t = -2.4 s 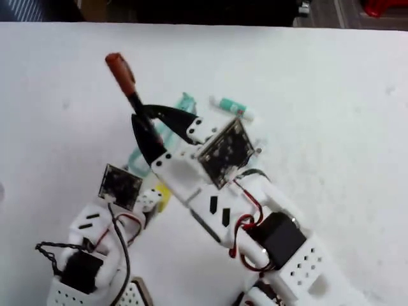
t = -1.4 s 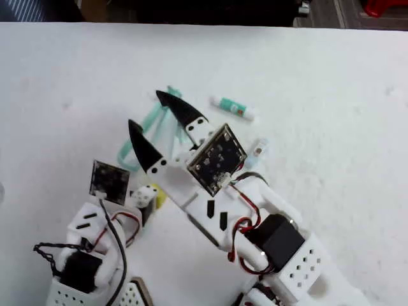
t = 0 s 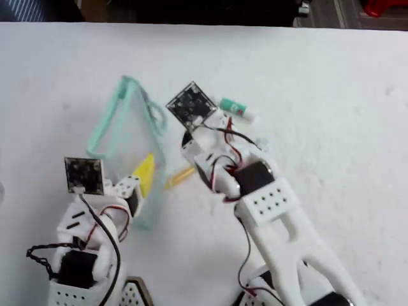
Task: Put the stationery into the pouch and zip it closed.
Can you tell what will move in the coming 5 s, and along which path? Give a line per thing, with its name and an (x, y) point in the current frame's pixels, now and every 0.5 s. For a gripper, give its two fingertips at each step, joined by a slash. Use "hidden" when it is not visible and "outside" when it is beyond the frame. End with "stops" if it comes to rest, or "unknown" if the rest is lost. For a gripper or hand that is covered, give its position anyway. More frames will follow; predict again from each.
red-capped black marker: hidden (139, 173) (118, 170) (107, 166) (139, 162) (152, 159) hidden hidden hidden hidden hidden
yellow pen: (197, 166) (197, 166) (197, 166) (198, 165) (205, 158) (221, 124) (225, 117) (229, 96) (179, 111) (135, 116) (133, 109)
translucent pouch with teal zipper: (129, 148) (126, 147) (100, 145) (87, 142) (121, 135) (143, 131) (163, 143) (166, 155) stops
left gripper: (150, 152)/(153, 153) (134, 153)/(137, 154) (107, 149)/(111, 149) (93, 145)/(96, 146) (129, 143)/(132, 143) (150, 140)/(153, 141) (171, 150)/(175, 152) (183, 171)/(186, 173) stops
right gripper: (186, 133)/(197, 124) (186, 153)/(200, 140) (188, 165)/(192, 152) (190, 172)/(189, 160) (195, 163)/(197, 153) (215, 126)/(222, 120) (220, 119)/(228, 115) (224, 98)/(233, 96) (171, 115)/(184, 104) (124, 118)/(138, 105) (124, 114)/(141, 98)

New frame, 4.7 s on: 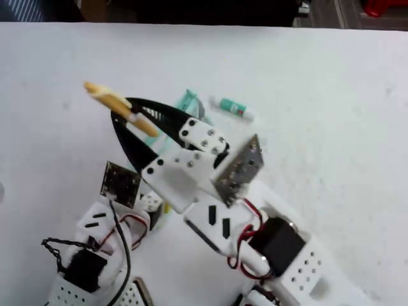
yellow pen: (122, 110) (139, 109) hidden (163, 173) stops
green and white glue stick: (233, 108) (233, 108) (233, 108) (233, 108) (233, 108) (233, 108) (233, 108) (233, 108) (240, 96) (257, 71) (265, 57)
left gripper: (182, 170)/(185, 171) (181, 170)/(184, 171) (175, 162)/(178, 164) (173, 159)/(177, 161) stops
right gripper: (112, 111)/(125, 98) (132, 116)/(152, 97) (155, 119)/(191, 89) (195, 104)/(238, 81) (235, 76)/(275, 66) (230, 86)/(259, 70) (227, 107)/(246, 89) (229, 112)/(239, 99) (236, 101)/(244, 90) (250, 76)/(261, 64) (255, 60)/(269, 48)

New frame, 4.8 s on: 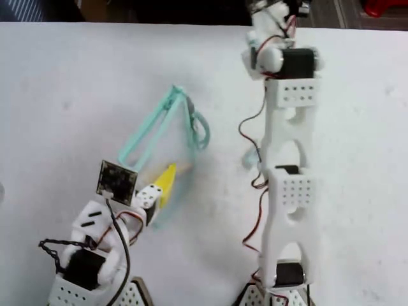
green and white glue stick: (267, 55) (261, 59) (209, 103) (185, 123) (149, 93) (140, 106) hidden hidden hidden hidden hidden
right gripper: (258, 61)/(271, 48) (250, 60)/(267, 48) (190, 104)/(214, 89) (164, 120)/(185, 104) (130, 88)/(152, 73) (123, 103)/(142, 90) (133, 119)/(159, 98) (170, 125)/(208, 97) (244, 99)/(288, 88) (245, 127)/(284, 128) (244, 141)/(276, 149)

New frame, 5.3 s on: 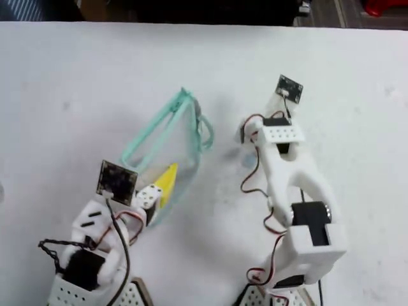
light blue eraser: (256, 153) (251, 150) (251, 150) (254, 143) (237, 128) (217, 121) (192, 126) (166, 132) hidden hidden hidden
translucent pouch with teal zipper: (164, 154) (164, 154) (164, 154) (164, 154) (170, 155) (173, 155) (173, 155) (173, 155) (175, 155) stops
left gripper: (174, 161)/(177, 163) (174, 161)/(177, 163) (174, 161)/(177, 163) (174, 161)/(177, 163) (179, 169)/(182, 171) (182, 174)/(185, 176) (182, 174)/(185, 176) (182, 174)/(185, 176) (182, 174)/(185, 176) (182, 174)/(185, 176) (171, 175)/(175, 179)
right gripper: (241, 143)/(271, 154) (244, 146)/(260, 152) (244, 145)/(259, 151) (247, 138)/(262, 142) (224, 122)/(244, 113) (200, 114)/(222, 98) (173, 120)/(192, 105) (147, 125)/(162, 112) (157, 139)/(183, 112) (189, 123)/(222, 97) (221, 158)/(238, 121)

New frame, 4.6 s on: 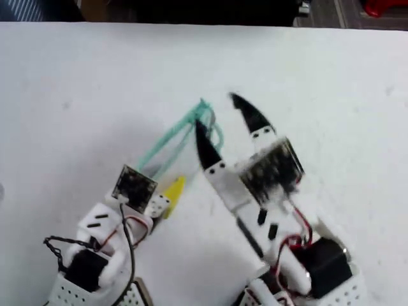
translucent pouch with teal zipper: (176, 156) (184, 160) (207, 181) (207, 180) (206, 177) (200, 166) (205, 166) (207, 160) (198, 135) (184, 121) (165, 123)
left gripper: (182, 174)/(185, 176) (173, 176)/(176, 181) (180, 182)/(183, 189) (180, 183)/(183, 189) (178, 180)/(182, 187) (171, 170)/(177, 178) (159, 166)/(176, 183) (149, 162)/(175, 184) (145, 160)/(175, 174) (164, 163)/(187, 174) (164, 161)/(185, 172)
right gripper: (196, 119)/(231, 93) (224, 163)/(240, 126) (232, 186)/(242, 145) (213, 188)/(217, 142) (209, 185)/(211, 147) (203, 194)/(204, 149) (197, 183)/(198, 151) (193, 162)/(196, 144) (198, 113)/(210, 108) (192, 103)/(204, 100) (167, 104)/(179, 101)

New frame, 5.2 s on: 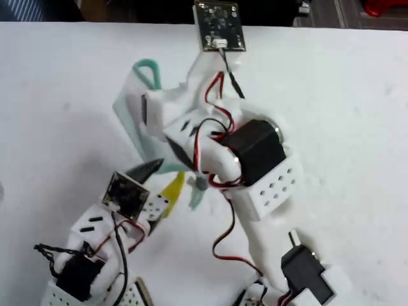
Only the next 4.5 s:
translucent pouch with teal zipper: (157, 123) (168, 117) (186, 124) (171, 126) (158, 129) (153, 135) (159, 134) (168, 128) (172, 129) (176, 130)
left gripper: (164, 159)/(184, 171) (159, 157)/(180, 167) (157, 163)/(179, 172) (150, 164)/(180, 175) (145, 163)/(181, 176) (148, 159)/(185, 175) (149, 161)/(182, 175) (144, 159)/(167, 168) (145, 155)/(159, 161) (146, 152)/(151, 154)
right gripper: (156, 106)/(167, 103) (175, 99)/(187, 96) (200, 110)/(211, 108) (177, 119)/(188, 116) (159, 128)/(170, 122) (152, 133)/(162, 127) (158, 131)/(168, 126) (169, 127)/(180, 125) (172, 127)/(182, 127) (175, 126)/(185, 128)

